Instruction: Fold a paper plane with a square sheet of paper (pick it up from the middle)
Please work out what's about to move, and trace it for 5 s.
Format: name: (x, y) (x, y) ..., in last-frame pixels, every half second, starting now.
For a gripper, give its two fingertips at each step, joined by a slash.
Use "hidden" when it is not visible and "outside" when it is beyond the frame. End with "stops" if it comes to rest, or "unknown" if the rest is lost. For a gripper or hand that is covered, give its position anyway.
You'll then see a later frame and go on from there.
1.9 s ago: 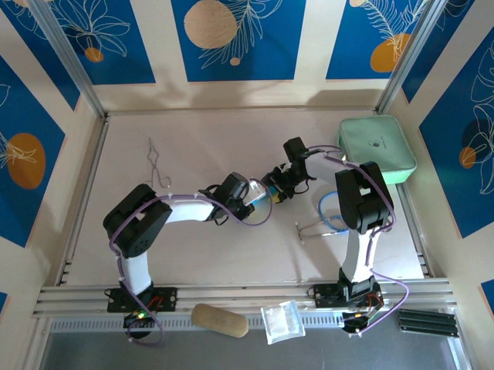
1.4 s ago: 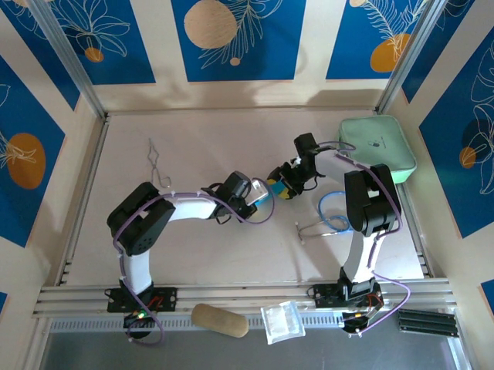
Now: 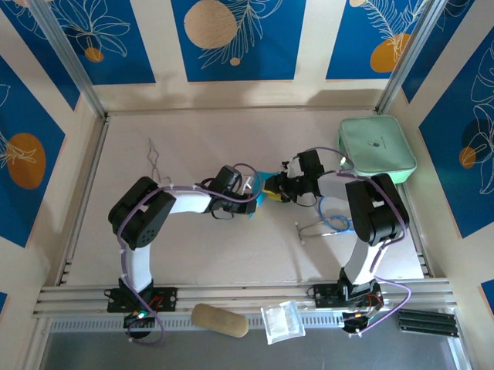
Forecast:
robot's right gripper: (263, 189)/(269, 194) (254, 189)/(259, 193) (255, 190)/(259, 194) (253, 187)/(258, 191) (254, 189)/(259, 192) (253, 189)/(258, 193) (257, 192)/(260, 194) (254, 196)/(257, 198) stops

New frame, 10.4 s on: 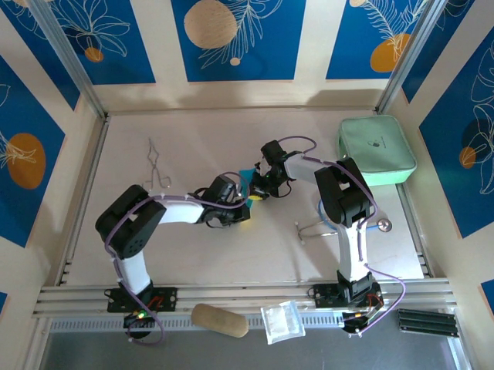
robot's left gripper: (249, 218)/(250, 217) (250, 207)/(251, 207) (250, 211)/(250, 211) (247, 215)/(247, 215) (248, 211)/(248, 211) (245, 207)/(246, 207) (244, 208)/(245, 208) (245, 208)/(245, 208) (243, 208)/(243, 208) (249, 196)/(250, 195) (250, 198)/(250, 198)
robot's right gripper: (251, 197)/(252, 198) (251, 197)/(252, 198) (251, 198)/(252, 198) (250, 198)/(252, 199) (250, 198)/(251, 199) (250, 198)/(251, 199) (251, 186)/(253, 187) (248, 184)/(250, 184) (250, 185)/(252, 186) (256, 189)/(257, 190) (260, 186)/(262, 186)

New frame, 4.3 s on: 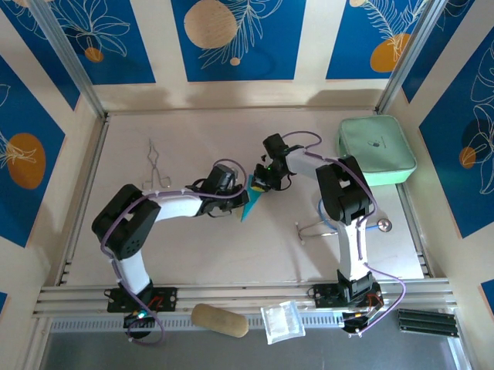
robot's left gripper: (245, 199)/(247, 198) (250, 198)/(251, 198) (250, 198)/(250, 198) (249, 198)/(250, 198) (249, 198)/(250, 198) (250, 199)/(250, 199) (251, 199)/(251, 199) (255, 202)/(256, 202) (253, 206)/(254, 206) (248, 211)/(250, 210) (241, 220)/(242, 220)
robot's right gripper: (255, 188)/(256, 189) (256, 188)/(258, 189) (258, 189)/(259, 189) (261, 190)/(262, 191) (280, 177)/(281, 177) (267, 177)/(268, 177) (261, 190)/(262, 190) stops

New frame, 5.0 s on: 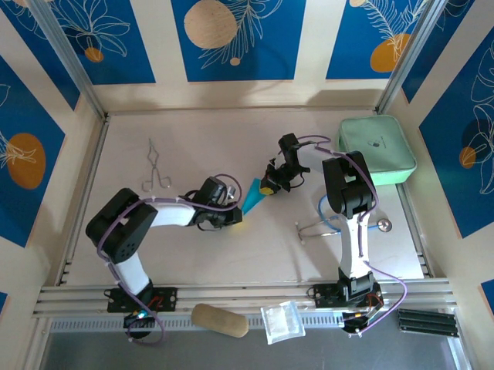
blue folded paper: (255, 194) (255, 194) (255, 194) (255, 194) (254, 194) (247, 190) (236, 183) (225, 177) (219, 188) (223, 192) (223, 193)
robot's left gripper: (241, 220)/(241, 220) (230, 225)/(232, 225) (196, 201)/(215, 195) (170, 201)/(195, 192) (169, 203)/(193, 194) (170, 204)/(194, 194) (168, 203)/(192, 194) (164, 199)/(184, 184) (184, 197)/(194, 187) (203, 198)/(208, 192) (213, 195)/(214, 194)
robot's right gripper: (263, 192)/(263, 192) (263, 189)/(263, 190) (255, 175)/(263, 177) (253, 184)/(270, 188) (252, 186)/(268, 189) (259, 193)/(268, 195) (265, 189)/(265, 189) (232, 174)/(232, 174) (227, 185)/(227, 185) (230, 189)/(230, 189) (230, 191)/(230, 191)

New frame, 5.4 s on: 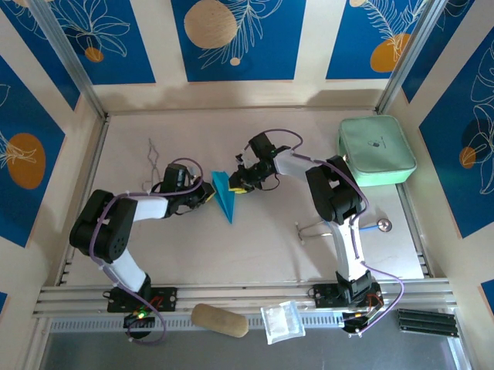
robot's left gripper: (215, 192)/(215, 192) (213, 192)/(213, 192) (209, 199)/(210, 199) (204, 198)/(210, 193) (218, 208)/(223, 204) (222, 205)/(226, 202) (231, 205)/(237, 201) (230, 208)/(240, 204) (230, 208)/(241, 204) (230, 208)/(234, 206) (226, 202)/(227, 202)
robot's right gripper: (230, 189)/(233, 190) (240, 192)/(241, 192) (244, 191)/(244, 192) (242, 193)/(243, 193) (242, 194)/(242, 194) (242, 194)/(242, 194) (241, 193)/(242, 194) (238, 191)/(239, 191) (239, 192)/(240, 192) (238, 192)/(240, 193) (247, 177)/(257, 181)

